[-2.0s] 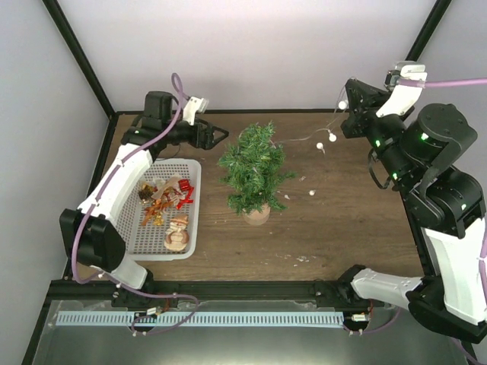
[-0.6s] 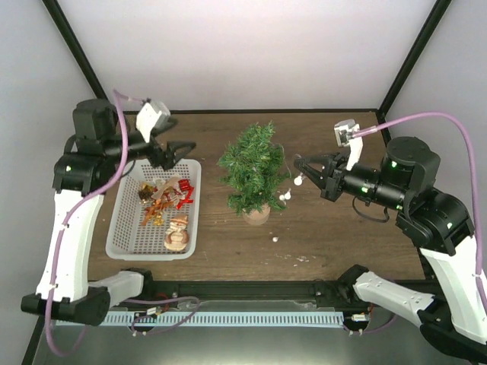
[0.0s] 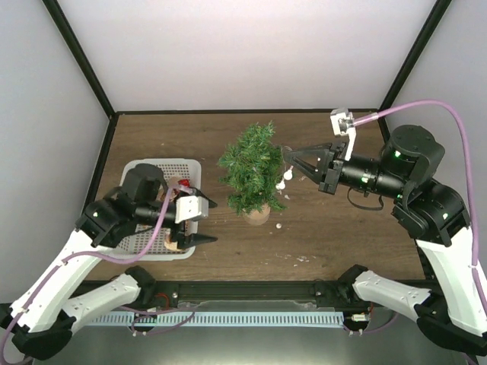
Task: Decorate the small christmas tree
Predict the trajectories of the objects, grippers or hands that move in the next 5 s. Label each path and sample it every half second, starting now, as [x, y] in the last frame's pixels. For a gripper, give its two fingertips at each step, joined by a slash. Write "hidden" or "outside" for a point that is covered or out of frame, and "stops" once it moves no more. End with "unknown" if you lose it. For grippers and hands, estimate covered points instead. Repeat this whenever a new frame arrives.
white bulb string lights: [282, 179] [280, 180] [285, 180] [289, 179] [290, 182] [281, 190] [276, 197] [260, 201] [244, 202] [227, 202] [223, 198]
robot's left gripper: [218, 206]/[217, 239] [241, 214]/[241, 245] [274, 217]/[277, 247] [285, 202]/[295, 229] [297, 226]/[297, 226] [266, 236]/[266, 236] [235, 247]/[235, 247] [206, 234]/[206, 234] [187, 213]/[187, 213] [171, 204]/[171, 204] [164, 199]/[164, 199]
robot's right gripper: [288, 154]/[288, 153] [286, 156]/[286, 156] [294, 157]/[294, 157] [300, 160]/[300, 160] [305, 165]/[306, 164] [306, 168]/[306, 167] [316, 176]/[316, 176] [297, 190]/[297, 190] [279, 186]/[280, 186] [245, 189]/[245, 189] [235, 186]/[239, 183]

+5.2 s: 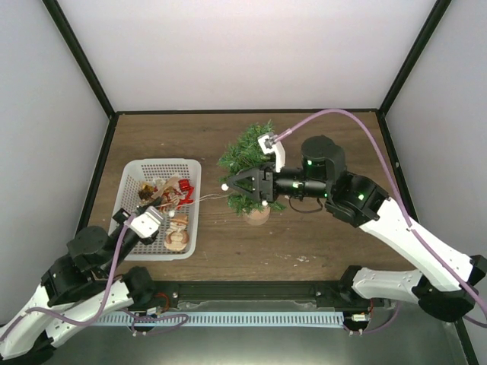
white bulb string lights: [223, 196] [222, 197] [228, 203] [234, 207] [236, 199] [238, 185] [240, 172] [243, 158] [247, 155] [252, 153] [254, 153]
robot's left gripper: [162, 199]/[162, 199] [157, 198]/[157, 198] [157, 201]/[157, 201] [168, 203]/[168, 203] [178, 173]/[178, 173] [191, 125]/[191, 125] [213, 103]/[213, 103] [234, 91]/[234, 91] [251, 87]/[251, 87] [261, 82]/[261, 82] [271, 80]/[271, 80]
robot's right gripper: [229, 182]/[237, 177] [213, 175]/[229, 169] [220, 176]/[242, 168] [241, 170]/[261, 161] [249, 163]/[268, 155] [263, 160]/[283, 151] [284, 153]/[307, 146] [288, 145]/[314, 143] [304, 142]/[329, 144] [301, 122]/[323, 129] [290, 111]/[301, 112]

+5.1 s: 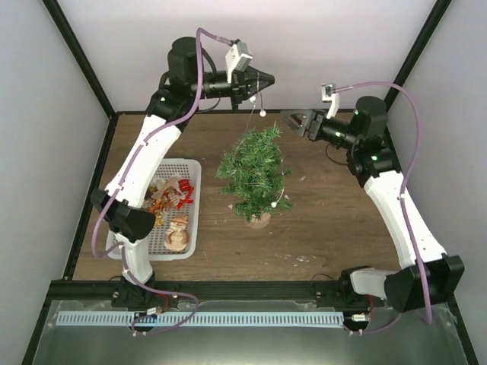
white bulb string lights: [254, 153] [257, 154] [257, 154] [257, 154] [257, 154] [257, 153] [257, 152] [260, 151] [263, 151] [263, 157] [262, 162]
robot's left gripper: [272, 80]/[272, 80] [280, 86]/[280, 86] [283, 88]/[283, 88] [286, 90]/[286, 90] [286, 87]/[286, 88] [287, 90]/[288, 91] [286, 94]/[286, 99] [284, 90]/[286, 98] [280, 87]/[283, 96] [225, 54]/[237, 65] [172, 56]/[187, 65]
robot's right gripper: [284, 114]/[292, 114] [277, 114]/[282, 110] [272, 107]/[276, 104] [268, 107]/[272, 103] [259, 110]/[262, 107] [256, 106]/[256, 105] [279, 84]/[280, 84] [293, 75]/[294, 75] [304, 75]/[305, 75] [311, 91]/[312, 91] [288, 130]/[289, 130]

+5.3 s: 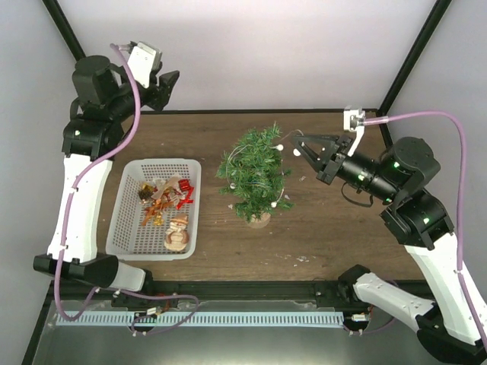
white bulb string lights: [262, 165] [258, 167] [255, 169] stops
robot's left gripper: [161, 64]/[177, 73] [162, 79]/[178, 88] [169, 92]/[183, 100] [171, 100]/[185, 108] [172, 106]/[185, 114] [174, 110]/[187, 117] [176, 111]/[188, 119] [177, 112]/[189, 120] [178, 115]/[189, 123] [185, 118]/[193, 125] [199, 129]/[203, 139]
robot's right gripper: [294, 138]/[295, 137] [256, 140]/[257, 139] [249, 137]/[250, 136] [234, 147]/[236, 144] [213, 125]/[224, 119] [200, 123]/[224, 114] [189, 125]/[217, 119] [196, 131]/[219, 130] [192, 135]/[218, 136] [197, 135]/[213, 136] [197, 139]/[215, 139]

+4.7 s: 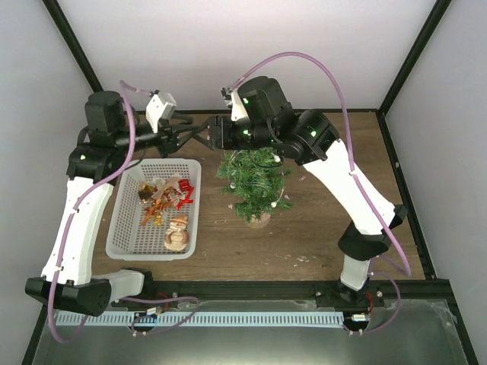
robot's left gripper: [194, 120]/[200, 129] [206, 135]/[208, 145] [214, 140]/[217, 150] [206, 119]/[213, 127] [197, 114]/[205, 122] [188, 117]/[197, 123] [173, 123]/[183, 129] [143, 139]/[155, 145] [149, 176]/[161, 181] [155, 170]/[165, 175] [165, 175]/[175, 180]
robot's right gripper: [196, 135]/[214, 136] [200, 144]/[218, 144] [197, 136]/[215, 136] [196, 135]/[213, 136] [188, 138]/[202, 136] [233, 122]/[242, 114] [276, 130]/[290, 128] [298, 179]/[314, 181] [263, 179]/[288, 179] [269, 173]/[294, 176] [284, 204]/[309, 206]

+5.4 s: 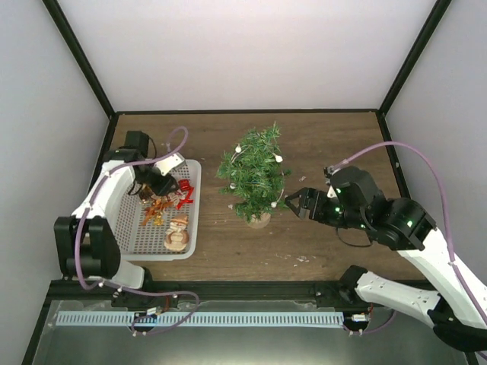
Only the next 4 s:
red gift box ornament: [184, 185] [184, 185] [184, 185] [185, 184] [186, 184] [181, 175] [183, 160] [200, 157] [222, 156]
robot's left gripper: [172, 182]/[178, 189] [181, 178]/[185, 185] [182, 179]/[187, 187] [181, 180]/[187, 189] [182, 181]/[187, 188] [181, 178]/[186, 183] [172, 156]/[178, 164] [200, 159]/[204, 170] [225, 152]/[227, 163]

